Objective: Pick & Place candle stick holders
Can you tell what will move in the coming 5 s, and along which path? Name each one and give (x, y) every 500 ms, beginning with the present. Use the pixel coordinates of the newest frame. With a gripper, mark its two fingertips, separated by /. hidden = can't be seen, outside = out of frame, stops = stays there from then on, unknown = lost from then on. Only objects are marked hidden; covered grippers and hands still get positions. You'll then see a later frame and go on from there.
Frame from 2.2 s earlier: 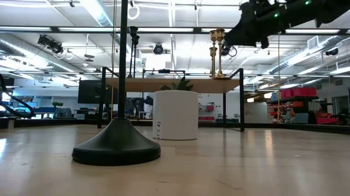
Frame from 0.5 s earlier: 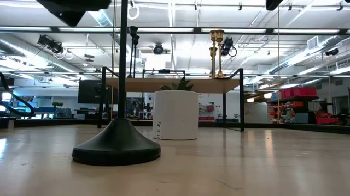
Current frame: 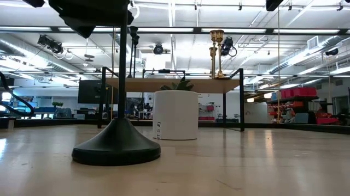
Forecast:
black candlestick holder: (120, 91) (120, 91) (120, 91) (114, 56) (111, 29) (114, 29) (119, 34) (125, 36) (126, 44) stops
robot's left gripper: (133, 24)/(126, 12) (133, 22)/(130, 16) (132, 19)/(132, 18) outside outside outside (123, 20)/(123, 20) (128, 28)/(128, 28) (129, 35)/(129, 35) (129, 40)/(129, 39) (130, 41)/(130, 41)

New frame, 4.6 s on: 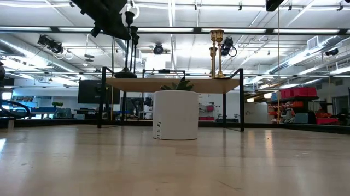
black candlestick holder: (127, 46) (127, 46) (125, 46) (120, 45) (120, 45) (120, 46) (120, 46) (124, 46) stops
robot's left gripper: (130, 40)/(130, 40) (129, 42)/(129, 42) (125, 41)/(125, 41) (120, 39)/(120, 39) (121, 40)/(121, 40) (120, 40)/(121, 40) (122, 39)/(123, 38) (127, 38)/(128, 37) (125, 40)/(126, 40) (125, 41)/(129, 38) (123, 41)/(128, 37)

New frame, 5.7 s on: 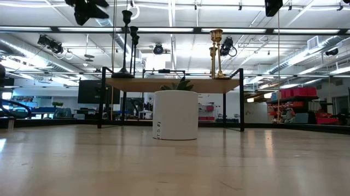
robot's left gripper: (110, 19)/(110, 10) (98, 31)/(93, 23) (90, 70)/(85, 68) (87, 87)/(83, 87) (87, 88)/(82, 87) (88, 70)/(84, 65) (89, 49)/(86, 41) (90, 49)/(88, 40) (92, 56)/(95, 50) (92, 57)/(95, 51) (95, 50)/(93, 44)
robot's right gripper: outside outside/(241, 4) (245, 32)/(242, 40) (254, 65)/(252, 71) (254, 66)/(252, 71) (260, 72)/(258, 77) (270, 72)/(267, 76) (273, 45)/(271, 53) (272, 40)/(270, 48) stops

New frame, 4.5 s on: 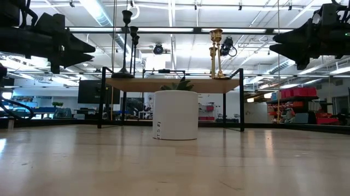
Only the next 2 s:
robot's left gripper: (92, 57)/(95, 51) (95, 50)/(93, 44) stops

